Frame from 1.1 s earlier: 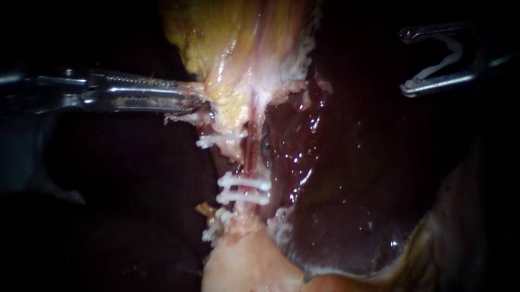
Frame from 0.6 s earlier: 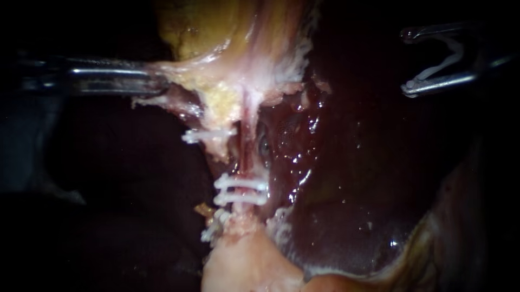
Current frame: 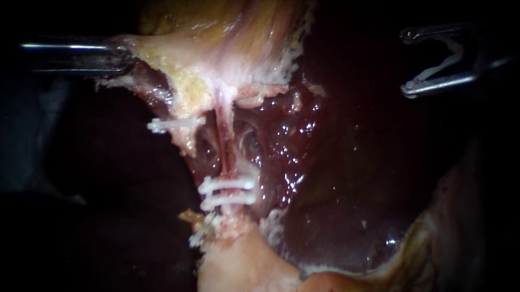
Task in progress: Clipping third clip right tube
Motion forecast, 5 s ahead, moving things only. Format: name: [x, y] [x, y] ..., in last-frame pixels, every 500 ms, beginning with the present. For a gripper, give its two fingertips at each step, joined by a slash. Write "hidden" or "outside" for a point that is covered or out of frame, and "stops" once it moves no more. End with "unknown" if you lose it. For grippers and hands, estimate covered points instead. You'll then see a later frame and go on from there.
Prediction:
white plastic surgical clip: [439, 62] [409, 87] [354, 131] [311, 143] [276, 142] [246, 144] [240, 144] [234, 143] [227, 136] [218, 133] [224, 147]
right gripper: [403, 35]/[404, 92] [375, 62]/[375, 118] [320, 109]/[319, 161] [279, 121]/[275, 170] [250, 120]/[241, 165] [225, 123]/[213, 167] [213, 123]/[205, 167] [201, 123]/[197, 168] [192, 123]/[190, 153] [185, 129]/[181, 138] [192, 146]/[188, 154]

